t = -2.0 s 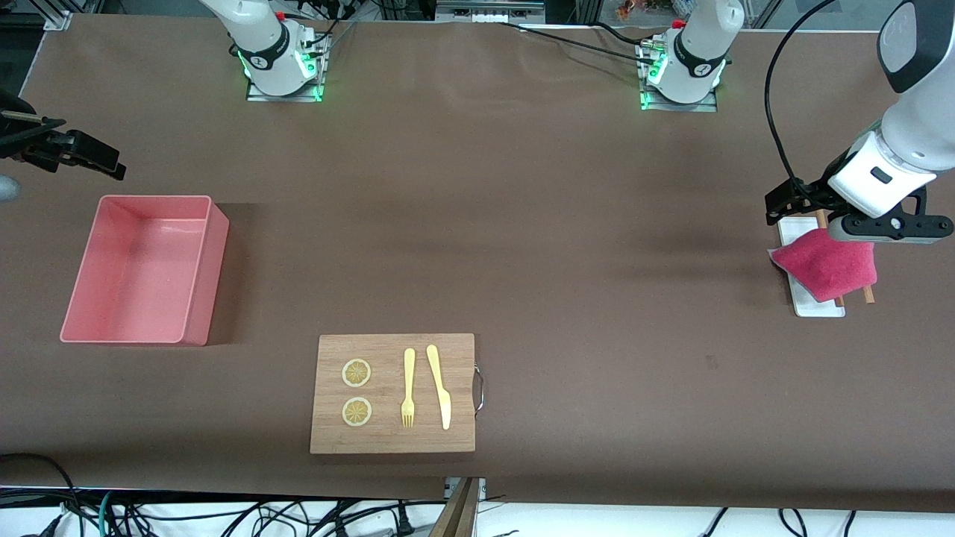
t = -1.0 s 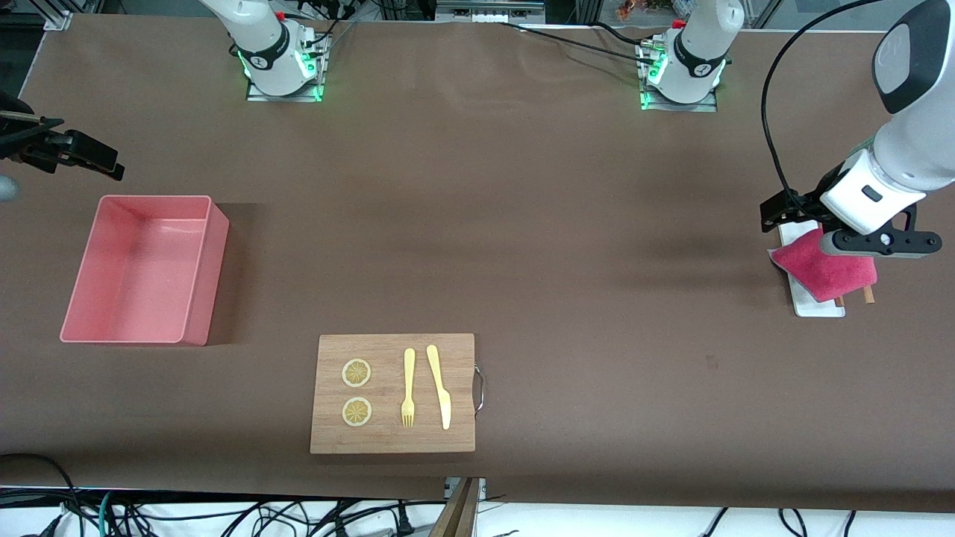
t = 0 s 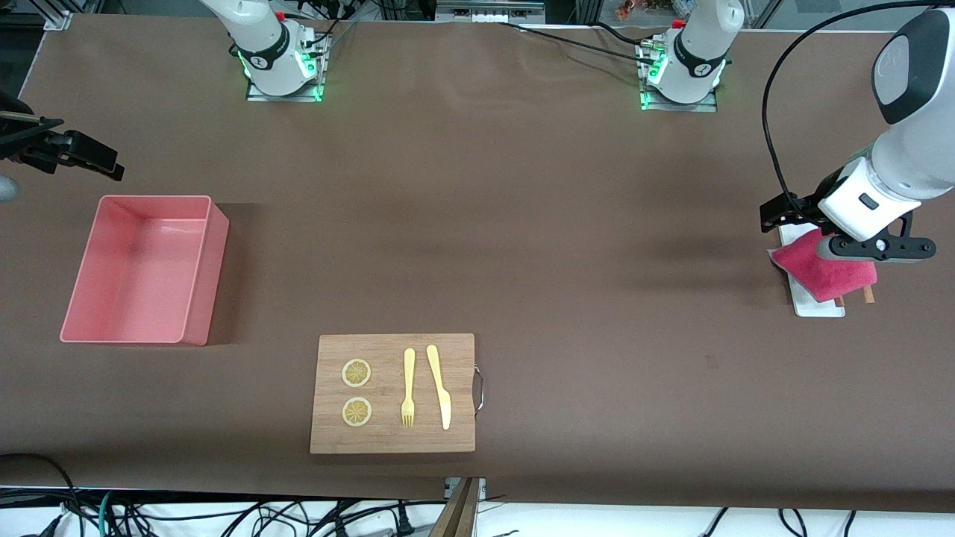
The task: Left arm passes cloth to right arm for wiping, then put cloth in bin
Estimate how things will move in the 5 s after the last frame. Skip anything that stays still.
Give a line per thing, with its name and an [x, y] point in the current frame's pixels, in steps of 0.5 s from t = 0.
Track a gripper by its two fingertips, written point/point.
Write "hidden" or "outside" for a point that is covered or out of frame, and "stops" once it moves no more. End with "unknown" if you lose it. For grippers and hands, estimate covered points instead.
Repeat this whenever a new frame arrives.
pink and grey cloth: [825, 263] [825, 263] [825, 263] [825, 263] [825, 263] [825, 263] [825, 263] [827, 263] [834, 264] [843, 265] [845, 282]
robot's left gripper: [765, 227]/[820, 228] [765, 224]/[820, 226] [821, 221]/[876, 230] [898, 219]/[947, 240] [923, 229]/outside [886, 246]/[909, 281] [854, 243]/[870, 279] [851, 256]/[858, 272] [874, 271]/[875, 272] [902, 273]/[903, 274] [910, 270]/[911, 271]
robot's right gripper: [57, 168]/[119, 175] [57, 168]/[118, 175] [57, 168]/[118, 175] [57, 169]/[118, 175] [55, 169]/[116, 176] [53, 171]/[114, 178] [56, 185]/[117, 191] [86, 204]/[143, 210] [127, 201]/[181, 215] [191, 201]/[237, 224] [260, 213]/[296, 243]

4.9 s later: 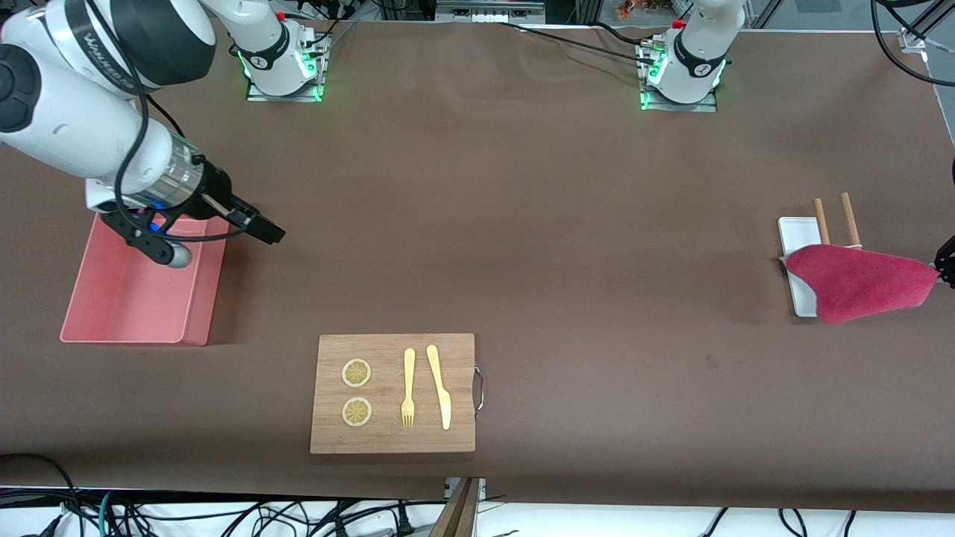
pink and grey cloth: [857, 280] [817, 286] [677, 295] [605, 302] [516, 298] [492, 298] [498, 298] [500, 298] [467, 303] [455, 274] [454, 232]
robot's left gripper: [913, 275]/[914, 276] [850, 268]/[850, 269] [704, 256]/[706, 256] [599, 260]/[600, 260] [499, 252]/[500, 252] [472, 254]/[473, 254] [474, 256]/[475, 256] [474, 256]/[476, 256] [470, 264]/[498, 257] [530, 265]/[577, 257] [656, 263]/[708, 267]
robot's right gripper: [239, 209]/[279, 237] [309, 227]/[339, 261] [365, 244]/[388, 281] [411, 260]/[424, 299] [450, 265]/[458, 305] [467, 262]/[473, 295] [470, 283]/[470, 283] [470, 283]/[470, 284] [468, 279]/[468, 279] [454, 250]/[454, 251] [439, 200]/[439, 200]

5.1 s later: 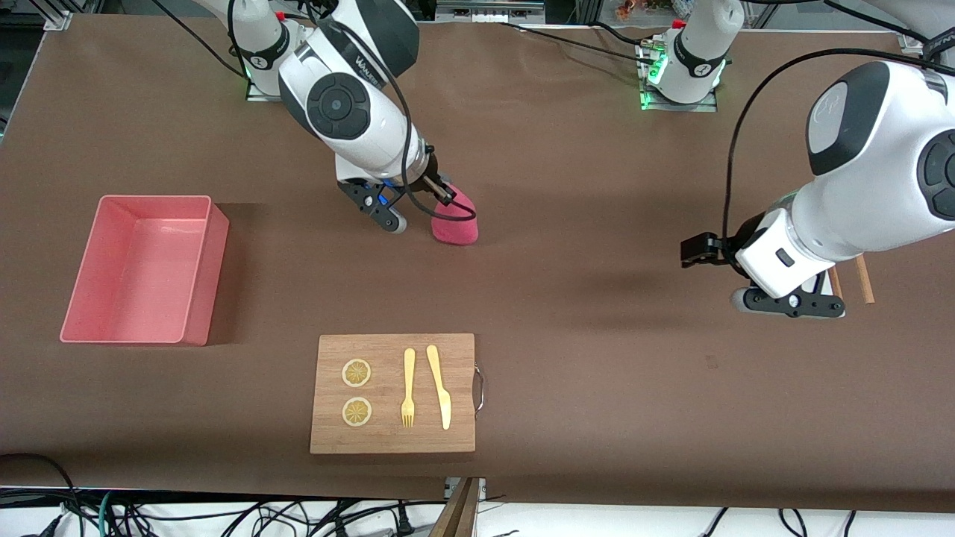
pink and grey cloth: [454, 219] [455, 232] [415, 251] [370, 262] [325, 272] [325, 275] [377, 274] [394, 277] [340, 274] [285, 271] [234, 267]
robot's left gripper: [687, 260]/[741, 266] [705, 243]/[764, 250] [717, 243]/[778, 249] [774, 223]/[833, 226] [770, 211]/[829, 216] stops
robot's right gripper: [439, 189]/[439, 189] [420, 210]/[421, 211] [347, 257]/[348, 257] [243, 273]/[244, 274] [231, 272]/[232, 272] [322, 272]/[322, 273] [410, 261]/[410, 262] [425, 256]/[426, 257] [319, 271]/[320, 271] [244, 260]/[245, 261] [179, 227]/[180, 227]

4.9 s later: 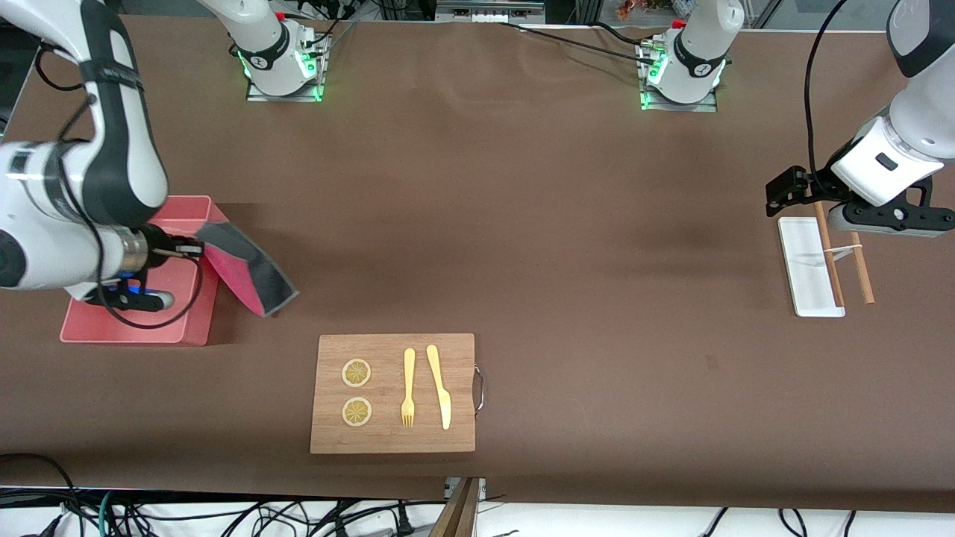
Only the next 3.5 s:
pink and grey cloth: [246, 268] [204, 262] [163, 255] [147, 257] [173, 273] stops
robot's right gripper: [196, 242]/[197, 242] [101, 185]/[103, 185] [39, 189]/[40, 189] [115, 241]/[116, 241] [158, 271]/[159, 271] [112, 267]/[137, 266] [53, 215]/[112, 214] [15, 173]/[86, 171]

